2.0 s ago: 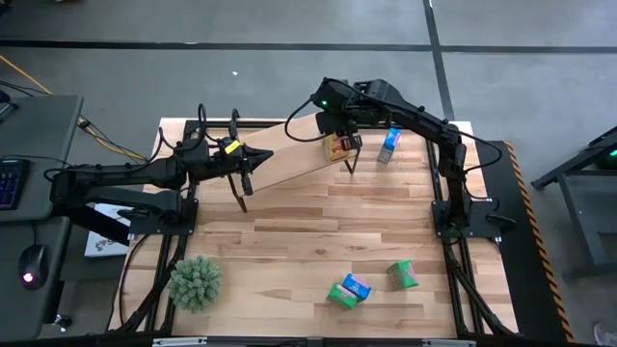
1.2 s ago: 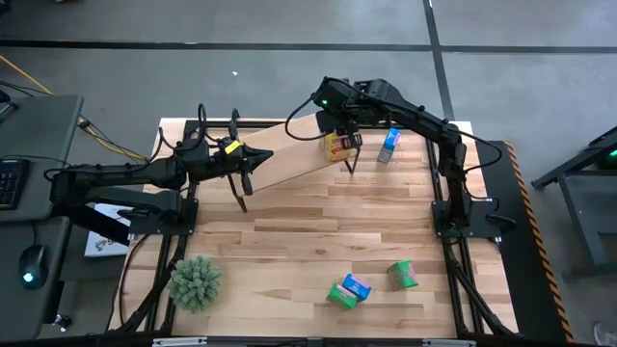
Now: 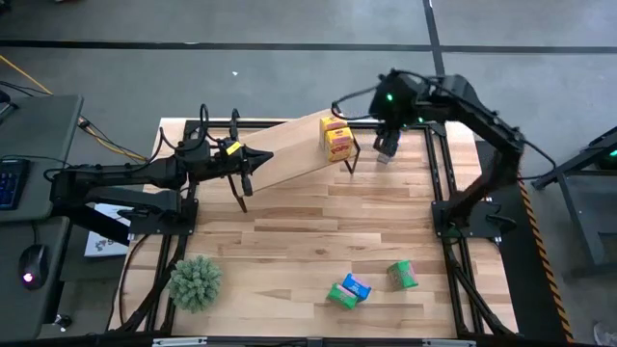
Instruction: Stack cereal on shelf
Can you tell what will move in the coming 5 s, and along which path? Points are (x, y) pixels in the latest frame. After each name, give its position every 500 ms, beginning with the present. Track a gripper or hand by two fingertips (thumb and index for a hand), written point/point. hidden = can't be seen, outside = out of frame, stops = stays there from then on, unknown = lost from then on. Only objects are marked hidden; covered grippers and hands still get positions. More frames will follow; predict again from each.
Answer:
blue cereal box: (389, 146) (389, 146) (389, 146) (389, 146) (389, 146) (389, 146) (389, 146) (388, 147) (395, 145) (403, 144) (389, 134)
robot's right gripper: (375, 130)/(380, 118) (388, 125)/(399, 123) (394, 129)/(404, 131) (392, 127)/(403, 129) (393, 125)/(407, 127) (392, 127)/(408, 130) (387, 131)/(403, 135) (385, 135)/(401, 139) (389, 141)/(402, 143) (400, 142)/(409, 141) (387, 115)/(393, 111)

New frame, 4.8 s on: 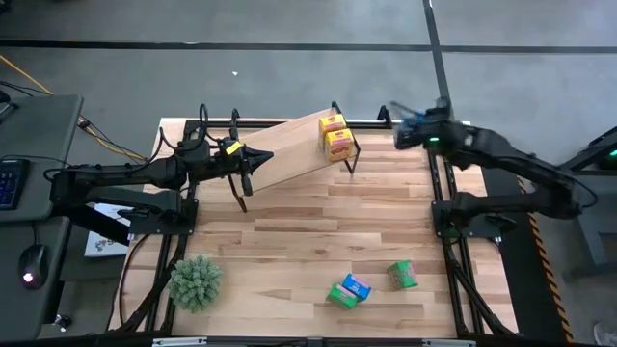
blue cereal box: (413, 125) (353, 146) (303, 160) hidden (301, 149) (301, 149) (298, 144) (299, 143) stops
robot's left gripper: (273, 154)/(273, 155) (271, 153)/(271, 153) (254, 158)/(254, 158) (259, 159)/(259, 159) (260, 159)/(260, 159) (262, 153)/(262, 153) stops
robot's right gripper: (408, 125)/(417, 124) (337, 147)/(339, 136) (295, 166)/(294, 154) (294, 155)/(292, 145) (298, 156)/(295, 146) (296, 153)/(292, 144) (295, 152)/(290, 143) (296, 151)/(291, 142) (295, 151)/(290, 140) (296, 151)/(290, 137) (294, 144)/(288, 129)

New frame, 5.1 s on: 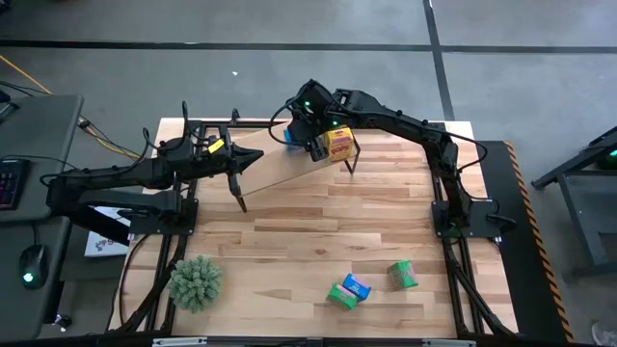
robot's right gripper: (295, 144)/(289, 129) (295, 143)/(290, 128) (296, 141)/(290, 126) (300, 153)/(296, 135) (344, 229)/(345, 213) (362, 284)/(368, 268) (358, 292)/(366, 276) (356, 297)/(363, 281) (356, 297)/(363, 282) (355, 298)/(361, 282) (352, 293)/(358, 277)

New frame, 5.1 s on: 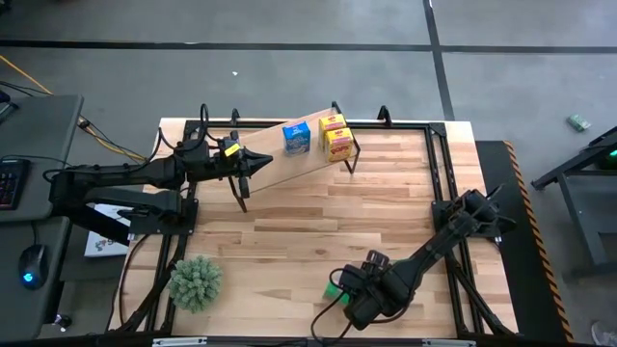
robot's left gripper: (272, 158)/(272, 158) (272, 158)/(272, 158) (272, 158)/(272, 158) (272, 158)/(272, 158) (272, 158)/(272, 158) (272, 158)/(272, 158) (272, 159)/(272, 159) (272, 159)/(272, 159) (272, 159)/(272, 159) (268, 158)/(268, 158) (251, 156)/(251, 157)
robot's right gripper: (351, 292)/(357, 277) (352, 286)/(356, 278) (353, 283)/(356, 274) (349, 277)/(352, 268) (343, 273)/(345, 264) (341, 270)/(344, 261) (333, 266)/(339, 252) (333, 264)/(339, 247) (331, 263)/(336, 246) (333, 261)/(335, 251) (297, 218)/(296, 207)

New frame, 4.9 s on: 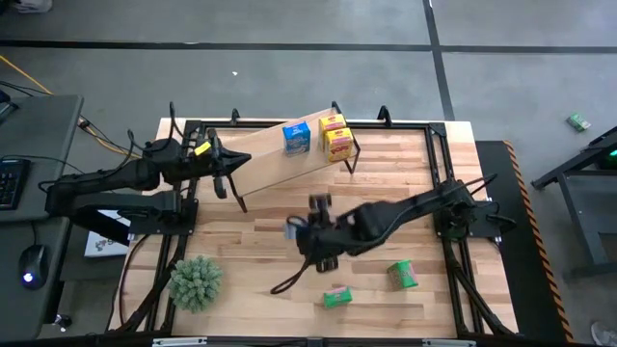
blue cereal box: (301, 231) (301, 174) (301, 150) stops
robot's right gripper: (306, 235)/(305, 225) (301, 174)/(300, 163) (309, 161)/(306, 151) (308, 162)/(304, 153) (304, 161)/(301, 152) (306, 160)/(301, 145) (306, 153)/(300, 137) (307, 148)/(302, 133) (308, 143)/(304, 126) (327, 159)/(326, 141) (352, 213)/(354, 197)

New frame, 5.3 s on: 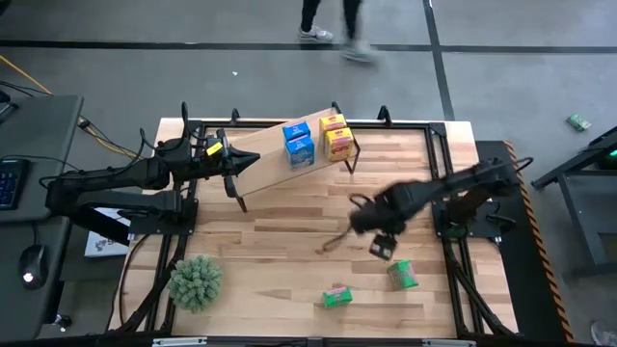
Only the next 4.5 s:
green cereal box: (402, 275) (402, 275) (402, 275) hidden hidden hidden hidden hidden hidden (346, 232)
small pale green box: (578, 122) (578, 122) (578, 122) (578, 122) (571, 109) (558, 87) (545, 64) (521, 74) (537, 83) hidden
human hand: outside outside (575, 45)/(579, 49) (573, 92)/(579, 97) (565, 109)/(572, 114) (554, 85)/(561, 90) (542, 62)/(549, 66) (519, 71)/(526, 75) (535, 80)/(543, 84) outside
robot's right gripper: (384, 242)/(391, 227) (396, 273)/(409, 264) (398, 274)/(413, 268) (399, 277)/(416, 272) (393, 278)/(408, 272) (387, 281)/(401, 274) (401, 283)/(415, 276) (396, 287)/(409, 279) (394, 286)/(402, 280) (349, 238)/(356, 226)

